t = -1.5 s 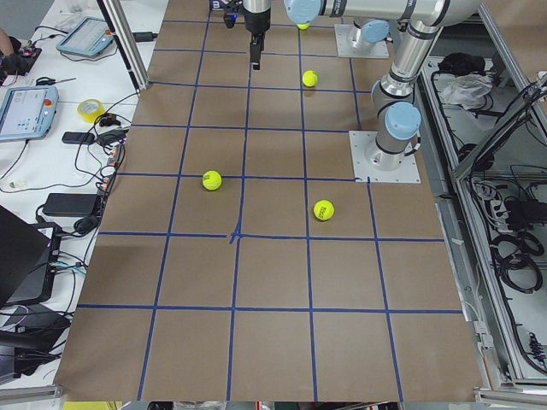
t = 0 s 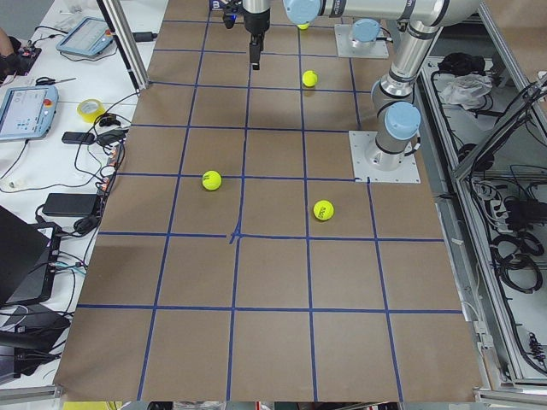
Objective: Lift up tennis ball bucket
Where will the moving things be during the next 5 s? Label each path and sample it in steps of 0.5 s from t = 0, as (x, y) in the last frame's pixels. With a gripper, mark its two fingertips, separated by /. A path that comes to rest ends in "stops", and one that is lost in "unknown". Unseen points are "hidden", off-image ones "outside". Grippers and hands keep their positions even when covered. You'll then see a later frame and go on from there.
right gripper: (256, 69)/(256, 63) (256, 70)/(256, 64) (256, 70)/(256, 64) (256, 70)/(256, 64) (256, 70)/(256, 64) (256, 70)/(255, 64) (256, 71)/(255, 64) (255, 73)/(254, 66) (255, 77)/(254, 71) (253, 86)/(252, 79) (252, 90)/(251, 83)

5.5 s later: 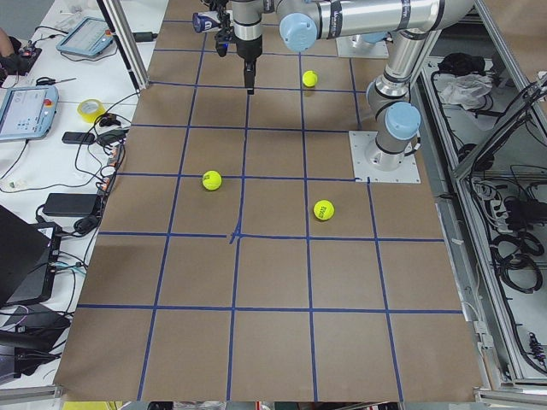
white and blue tennis ball can: (209, 21) (219, 42) (229, 62) (237, 79) (239, 89) (240, 92) stops
right gripper: (250, 94)/(250, 87) (250, 96)/(250, 89) (250, 98)/(250, 92) (250, 100)/(249, 93) (250, 101)/(249, 94) (250, 102)/(249, 95) (250, 103)/(249, 96) (250, 104)/(250, 97) (250, 105)/(250, 98) (241, 109)/(241, 102) (234, 111)/(234, 105)
left gripper: (209, 16)/(218, 27) (217, 37)/(229, 45) (224, 59)/(239, 64) (230, 76)/(249, 79) (230, 83)/(257, 89) (230, 85)/(259, 91) (231, 87)/(259, 92) (230, 84)/(259, 89) (227, 59)/(255, 63) outside outside

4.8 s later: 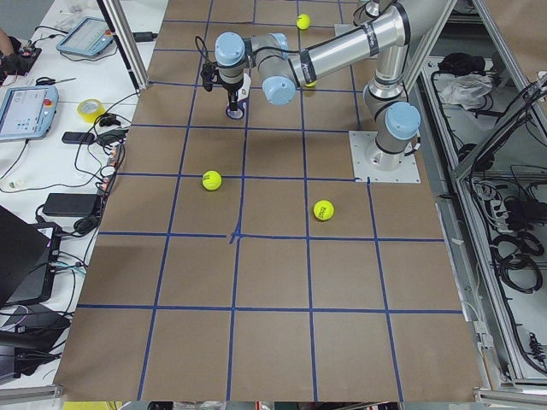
white and blue tennis ball can: (238, 96) (238, 96) (238, 96) (238, 96) (238, 96) (238, 94) (228, 90) (220, 90) (213, 92) stops
right gripper: (234, 112)/(234, 105) (233, 111)/(233, 104) (231, 110)/(231, 103) (232, 110)/(232, 104) (234, 111)/(234, 106) (234, 110)/(234, 107) (225, 105)/(225, 102) (217, 96)/(217, 92) (210, 85)/(210, 81) (207, 79)/(207, 75) (210, 78)/(210, 74)

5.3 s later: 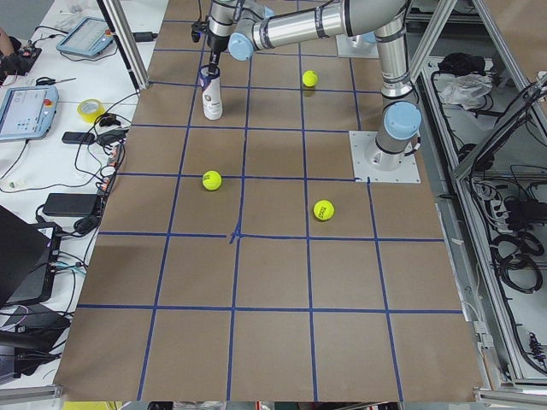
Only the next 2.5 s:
right gripper: (211, 78)/(211, 73) (212, 70)/(212, 64) (213, 62)/(213, 56) (217, 66)/(216, 60) (221, 73)/(220, 67) (223, 77)/(222, 71)

